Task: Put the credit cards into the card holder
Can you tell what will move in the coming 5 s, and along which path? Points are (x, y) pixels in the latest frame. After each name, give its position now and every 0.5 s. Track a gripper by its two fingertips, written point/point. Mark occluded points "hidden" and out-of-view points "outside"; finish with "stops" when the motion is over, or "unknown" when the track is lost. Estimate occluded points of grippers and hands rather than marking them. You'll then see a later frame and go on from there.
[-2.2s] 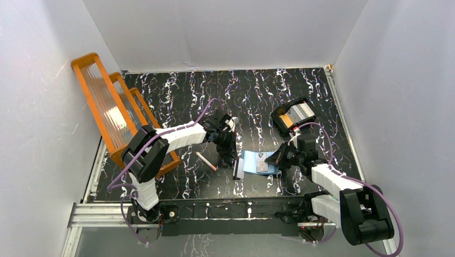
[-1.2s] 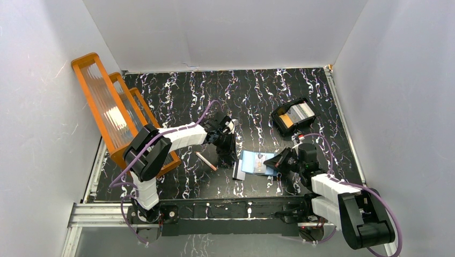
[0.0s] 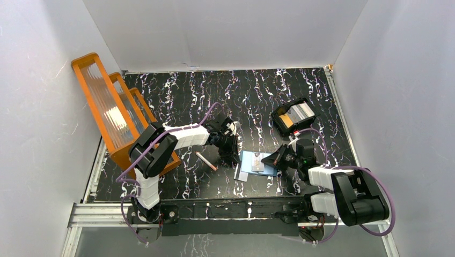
pale printed credit card: (259, 163) (256, 162) (254, 161) (251, 162) (246, 162) stops
white card with black stripe: (242, 171) (242, 171) (242, 171) (243, 172) (240, 172) (234, 171) (234, 162) (242, 157) stops
robot's left gripper: (238, 162)/(239, 162) (239, 162)/(240, 162) (239, 163)/(240, 162) (239, 163)/(240, 163) (235, 164)/(236, 164) (230, 160)/(231, 160) (232, 151)/(233, 151) (238, 145)/(239, 145) stops
robot's right gripper: (262, 160)/(262, 160) (256, 159)/(257, 160) (260, 156)/(265, 158) (254, 160)/(256, 161) (248, 159)/(251, 160) (251, 158)/(256, 159) (244, 154)/(249, 156) (246, 145)/(250, 147) (247, 144)/(247, 144) (248, 139)/(248, 139) (248, 141)/(250, 143)

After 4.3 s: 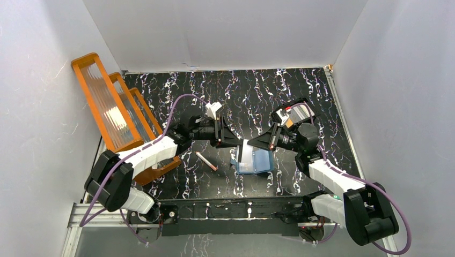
white card with black stripe: (245, 152) (244, 153) (242, 154) (245, 158) (248, 161) (250, 161) (250, 162) (250, 162) (252, 162) stops
robot's left gripper: (237, 145)/(242, 142) (241, 142)/(242, 141) (237, 147)/(238, 147) (243, 152)/(243, 152) (245, 154)/(246, 154) (246, 155)/(247, 155) (246, 154)/(247, 154) (247, 157)/(247, 156) stops
robot's right gripper: (248, 141)/(248, 141) (248, 139)/(248, 139) (252, 139)/(257, 142) (262, 154)/(269, 157) (265, 158)/(269, 160) (265, 158)/(267, 159) (264, 158)/(267, 159) (264, 158)/(267, 159) (264, 158)/(267, 159) (265, 161)/(267, 163) (265, 162)/(268, 163)

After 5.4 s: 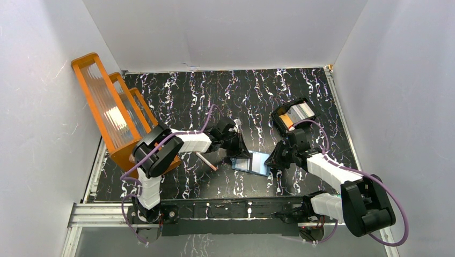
robot's left gripper: (250, 157)/(251, 157) (250, 159)/(255, 157) (251, 160)/(256, 159) (253, 159)/(259, 158) (251, 158)/(259, 157) (252, 159)/(256, 158) (252, 159)/(260, 159) (251, 159)/(260, 159) (253, 160)/(260, 161) (255, 160)/(263, 160) (248, 157)/(257, 156)

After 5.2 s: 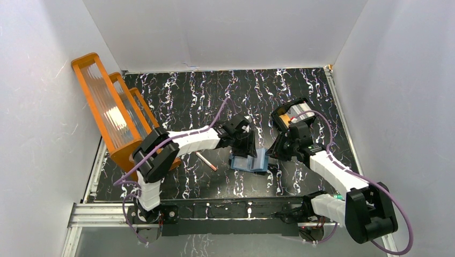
robot's left gripper: (247, 156)/(256, 156) (236, 151)/(243, 150) (230, 155)/(238, 155) (230, 157)/(236, 157) (231, 157)/(236, 157) (232, 157)/(236, 157) (232, 158)/(238, 157) (228, 141)/(237, 141) (217, 135)/(227, 138) (214, 139)/(224, 142) (214, 139)/(224, 142)
robot's right gripper: (266, 153)/(270, 155) (263, 152)/(266, 154) (262, 153)/(266, 156) (260, 155)/(265, 158) (257, 153)/(262, 156) (251, 148)/(255, 152) (245, 146)/(248, 150) (256, 111)/(263, 113) (290, 104)/(301, 102) (295, 115)/(304, 111) (299, 114)/(304, 112)

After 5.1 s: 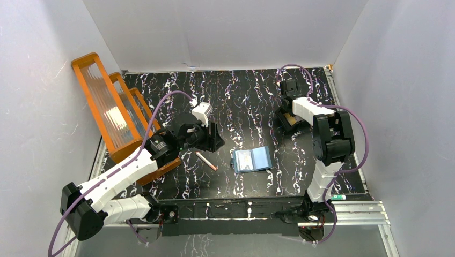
black card box: (297, 116) (298, 116) (298, 116) (298, 116) (299, 116) (299, 116) (299, 115) (300, 114) (301, 114) (303, 112) (306, 110)
robot's left gripper: (214, 139)/(224, 142) (215, 141)/(225, 144) (218, 147)/(227, 149) (218, 148)/(227, 149) (219, 148)/(228, 150) (219, 148)/(228, 150) (219, 148)/(228, 150) (219, 148)/(228, 150) (219, 148)/(228, 150) (220, 148)/(229, 150) (221, 153)/(231, 153)
robot's right gripper: (301, 113)/(304, 112) (296, 109)/(297, 109) (296, 101)/(296, 101) (293, 113)/(302, 110) (298, 112)/(312, 107) (304, 112)/(310, 109) (305, 111)/(310, 109) (305, 110)/(310, 109) (306, 109)/(309, 108) (306, 108)/(306, 108) (297, 100)/(297, 100)

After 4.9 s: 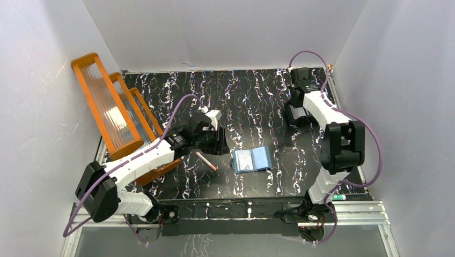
silver credit card: (296, 111) (280, 113) (258, 140) (256, 156) (256, 160) (252, 162) (250, 161) (247, 159) (243, 159) stops
robot's left gripper: (220, 150)/(229, 151) (223, 157)/(233, 157) (227, 159)/(236, 160) (225, 161)/(227, 161) stops
robot's right gripper: (302, 105)/(302, 105) (284, 108)/(284, 108) (255, 143)/(255, 143) (256, 155)/(256, 155) (255, 158)/(255, 158) (252, 160)/(252, 160) (251, 159)/(251, 159) (246, 157)/(247, 157) (247, 154)/(252, 155) (241, 158)/(246, 159) (239, 153)/(244, 153)

